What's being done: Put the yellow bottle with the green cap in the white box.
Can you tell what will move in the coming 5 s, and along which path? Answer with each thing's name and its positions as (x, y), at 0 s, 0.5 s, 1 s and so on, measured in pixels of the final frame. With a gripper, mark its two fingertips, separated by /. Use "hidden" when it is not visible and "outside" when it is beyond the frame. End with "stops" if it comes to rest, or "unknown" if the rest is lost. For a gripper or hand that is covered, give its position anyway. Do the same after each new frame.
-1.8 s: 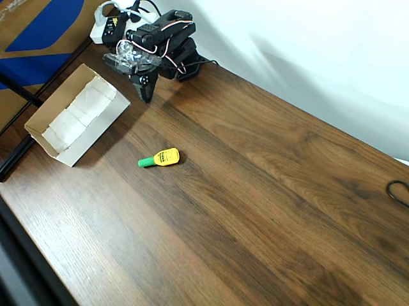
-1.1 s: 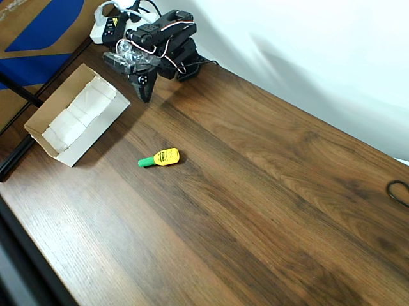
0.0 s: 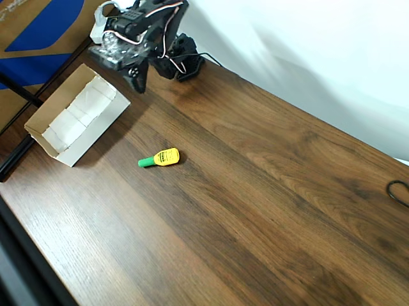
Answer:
yellow bottle with green cap: (160, 158) (160, 158) (160, 158) (160, 158) (160, 158) (160, 158) (160, 158) (160, 158) (162, 154) (163, 146) (161, 141)
gripper: (112, 104)/(112, 104) (108, 127)/(115, 129) (133, 145)/(145, 145) (126, 159)/(143, 160) (135, 167)/(155, 167) (146, 162)/(166, 161) (147, 172)/(166, 172) (147, 179)/(166, 180) (152, 178)/(169, 178) (161, 173)/(176, 173) (164, 171)/(168, 171)

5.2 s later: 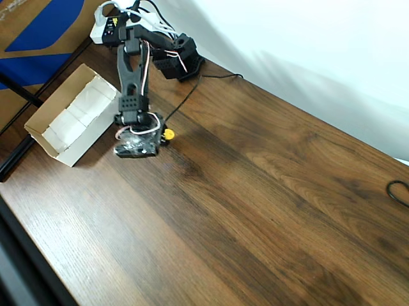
yellow bottle with green cap: (160, 140) (137, 115) (105, 98) (89, 96) (72, 94) (72, 99) (90, 112) stops
gripper: (162, 169)/(165, 169) (134, 150)/(137, 151) (85, 129)/(88, 130) (53, 121)/(55, 123) (39, 115)/(40, 117) (39, 108)/(40, 117) (48, 115)/(48, 115) (82, 111)/(82, 111) (108, 108)/(108, 108) (115, 112)/(115, 112) (124, 111)/(124, 111)

